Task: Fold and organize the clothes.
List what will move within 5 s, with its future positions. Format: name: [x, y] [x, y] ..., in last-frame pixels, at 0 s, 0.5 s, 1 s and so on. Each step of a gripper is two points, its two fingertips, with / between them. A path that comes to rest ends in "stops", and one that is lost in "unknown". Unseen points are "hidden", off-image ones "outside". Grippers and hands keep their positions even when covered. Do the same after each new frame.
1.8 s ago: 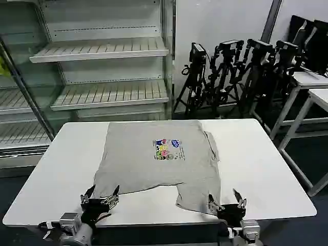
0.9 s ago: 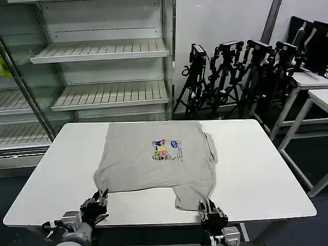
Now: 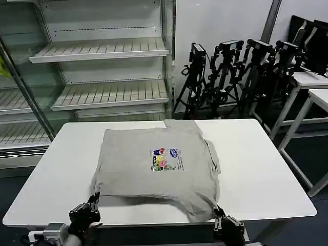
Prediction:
gray printed T-shirt: [158, 167] [160, 160] [159, 157] [159, 155] [159, 155] [159, 155] [159, 155] [159, 157] [161, 167] [162, 173] [162, 175]
robot's left gripper: [97, 192]/[98, 192] [102, 184]/[103, 184] [103, 171]/[104, 172] [94, 167]/[113, 170] [93, 173]/[113, 176] [95, 180]/[113, 181] [102, 180]/[103, 180] [102, 182]/[103, 182] [101, 187]/[102, 187] [87, 197]/[108, 197] [77, 178]/[98, 178]
robot's right gripper: [217, 195]/[217, 195] [216, 171]/[216, 171] [206, 156]/[206, 156] [193, 157]/[210, 152] [198, 161]/[216, 156] [207, 170]/[225, 167] [213, 172]/[213, 172] [214, 175]/[214, 175] [219, 186]/[219, 186] [213, 191]/[234, 187] [214, 162]/[234, 160]

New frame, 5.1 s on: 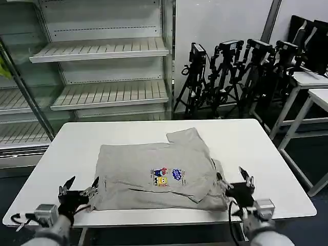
gray printed T-shirt: [162, 175] [162, 175] [162, 175] [159, 173] [156, 172] [154, 170] [153, 167] [154, 170] [155, 180] stops
robot's left gripper: [78, 173]/[99, 173] [94, 152]/[111, 152] [100, 145]/[116, 145] [106, 146]/[106, 146] [106, 148]/[107, 148] [104, 145]/[105, 145] [99, 139]/[100, 139] [100, 151]/[101, 151] [94, 166]/[112, 169] [89, 166]/[108, 168] [91, 178]/[110, 175]
robot's right gripper: [211, 156]/[231, 154] [199, 129]/[215, 127] [193, 123]/[207, 122] [191, 130]/[191, 130] [187, 133]/[187, 133] [188, 121]/[188, 121] [194, 115]/[194, 115] [203, 135]/[203, 135] [194, 161]/[211, 157] [201, 167]/[219, 163] [212, 172]/[232, 170]

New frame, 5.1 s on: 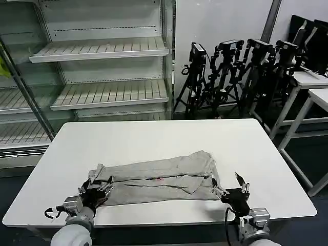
gray printed T-shirt: [155, 181] [156, 181] [154, 181] [142, 181] [129, 181] [125, 181] [132, 181] [139, 180] stops
robot's left gripper: [98, 178]/[108, 177] [104, 180]/[105, 180] [101, 181]/[102, 181] [75, 174]/[76, 174] [53, 167]/[54, 166] [103, 162]/[103, 161] [136, 163]/[143, 156] [141, 159]/[151, 151] [114, 162]/[125, 153] [100, 179]/[113, 171] [109, 182]/[120, 173]
robot's right gripper: [213, 173]/[233, 171] [214, 174]/[235, 173] [216, 175]/[237, 174] [217, 174]/[238, 173] [218, 175]/[239, 175] [221, 179]/[243, 178] [222, 179]/[243, 179] [221, 178]/[242, 178] [215, 178]/[236, 178] [217, 179]/[238, 178] [220, 178]/[241, 178]

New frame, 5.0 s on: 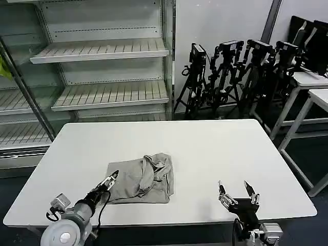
gray printed T-shirt: [139, 180] [141, 179] [136, 179] [103, 174] [68, 168] [109, 170] [151, 165] [155, 166] stops
robot's left gripper: [109, 182]/[120, 173] [116, 174]/[116, 174] [114, 170]/[115, 169] [78, 168]/[79, 167] [59, 140]/[60, 139] [148, 162]/[149, 162] [173, 151]/[190, 151] [157, 145]/[175, 145] [105, 156]/[126, 155] [89, 165]/[113, 165] [86, 169]/[110, 169]
robot's right gripper: [220, 178]/[241, 178] [219, 179]/[240, 179] [220, 178]/[242, 178] [217, 175]/[239, 176] [219, 173]/[240, 173] [227, 177]/[250, 177] [227, 176]/[250, 176] [229, 167]/[252, 166] [225, 165]/[249, 164] [221, 166]/[244, 164] [217, 166]/[240, 164]

